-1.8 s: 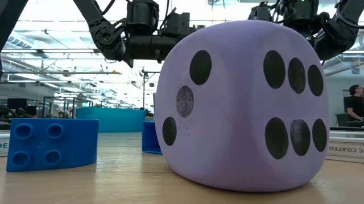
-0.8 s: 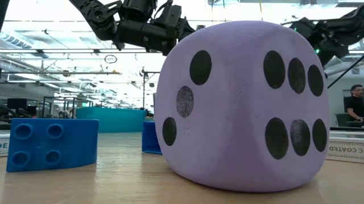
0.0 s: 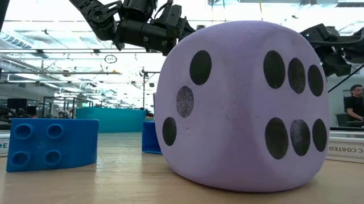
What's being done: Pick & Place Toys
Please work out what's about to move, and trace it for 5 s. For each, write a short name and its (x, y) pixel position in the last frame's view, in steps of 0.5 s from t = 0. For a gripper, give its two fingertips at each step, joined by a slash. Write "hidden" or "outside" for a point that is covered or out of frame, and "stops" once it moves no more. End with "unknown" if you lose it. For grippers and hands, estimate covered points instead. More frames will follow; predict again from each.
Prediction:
blue curved four-stud block: (53, 144) (53, 144) (53, 144) (53, 144) (54, 144) (64, 136) (111, 99) (196, 34) hidden hidden hidden
robot's left gripper: (206, 56)/(211, 43) (206, 57)/(210, 44) (209, 48)/(200, 23) (123, 114)/(91, 111) (97, 132)/(32, 113) (83, 154)/(35, 144) (113, 90)/(101, 82) (194, 36)/(196, 33) (216, 51)/(218, 48) stops
robot's right gripper: (274, 100)/(285, 96) (243, 63)/(241, 72) (246, 45)/(239, 55) (245, 45)/(239, 55) (245, 44)/(239, 55) (245, 44)/(239, 55) (245, 44)/(239, 55) (243, 47)/(238, 56) (232, 43)/(225, 52) (216, 48)/(208, 58) (212, 52)/(210, 56)

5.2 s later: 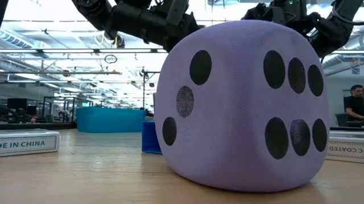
small blue single-stud block: (162, 138) (162, 138) (162, 138) (162, 138) (162, 138) (162, 138) (163, 138) (164, 138) (169, 134) (149, 135) (145, 141)
robot's left gripper: (215, 52)/(219, 46) (214, 55)/(219, 47) (214, 56)/(219, 48) (214, 55)/(219, 48) (214, 55)/(219, 48) (214, 55)/(219, 48) (213, 40)/(206, 19) (170, 117)/(147, 120) (167, 126)/(150, 130) (93, 138)/(70, 140) (147, 86)/(126, 69)
robot's right gripper: (213, 49)/(211, 52) (233, 42)/(231, 45) (272, 90)/(274, 89) (292, 105)/(295, 104) (291, 106)/(300, 103) (271, 99)/(280, 98) (242, 55)/(241, 61) stops

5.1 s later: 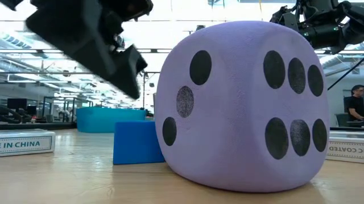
small blue single-stud block: (146, 142) (150, 144) (128, 140) (107, 136) (97, 131) (105, 124) (113, 118) hidden hidden hidden hidden
robot's left gripper: (138, 96)/(111, 77) (130, 122)/(85, 99) (144, 103)/(94, 76) (113, 128)/(73, 107) (105, 113)/(98, 107) (87, 142)/(69, 146) (97, 139)/(88, 141) (177, 70)/(178, 70) (205, 60)/(208, 57) stops
robot's right gripper: (242, 53)/(240, 59) (242, 53)/(240, 59) (242, 53)/(240, 59) (242, 53)/(240, 59) (242, 53)/(240, 59) (242, 53)/(240, 59) (242, 53)/(240, 59) (241, 53)/(240, 60) (232, 59)/(229, 64) (215, 51)/(210, 58) (206, 55)/(203, 59)

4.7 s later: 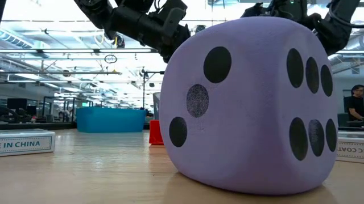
robot's left gripper: (207, 59)/(209, 56) (206, 60)/(209, 56) (205, 56)/(211, 46) (204, 57)/(210, 47) (204, 56)/(210, 47) (204, 57)/(210, 47) (203, 60)/(208, 49) (185, 72)/(176, 65) (158, 114)/(149, 115) (167, 132)/(160, 134) (173, 136)/(168, 136)
robot's right gripper: (208, 52)/(203, 58) (205, 56)/(204, 58) (217, 51)/(215, 54) (255, 91)/(258, 89) (262, 105)/(267, 104) (258, 103)/(268, 101) (249, 81)/(258, 82) stops

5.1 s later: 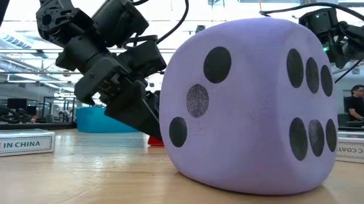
red toy block: (167, 134) (167, 59) (189, 42) hidden hidden hidden hidden hidden hidden hidden hidden
robot's left gripper: (171, 137)/(166, 137) (170, 69)/(165, 61) (189, 24)/(192, 17) (194, 49)/(198, 43) (193, 50)/(197, 45) (194, 49)/(196, 48) (193, 52)/(194, 51) stops
robot's right gripper: (248, 79)/(257, 80) (248, 79)/(257, 80) (244, 59)/(241, 67) (235, 38)/(228, 46) (206, 54)/(201, 63) (201, 86)/(200, 92) (194, 124)/(197, 124) (199, 132)/(201, 130) (207, 139)/(207, 136) (195, 128)/(196, 128) (196, 129)/(199, 129)

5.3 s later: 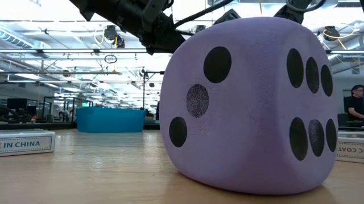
robot's left gripper: (193, 52)/(194, 51) (192, 55)/(192, 54) (192, 54)/(193, 53) (192, 55)/(192, 54) (191, 56)/(192, 55) (190, 57)/(193, 53) (195, 51)/(198, 42) (199, 45)/(200, 35) (199, 43)/(201, 37) (197, 34)/(200, 30) (188, 34)/(192, 32)
robot's right gripper: (194, 128)/(196, 125) (202, 122)/(199, 122) (194, 131)/(188, 125) (209, 142)/(202, 137) (199, 134)/(195, 130) (215, 96)/(211, 94) (212, 63)/(208, 64) (201, 54)/(197, 56) (200, 54)/(196, 57) (224, 60)/(219, 63) (255, 108)/(254, 108)

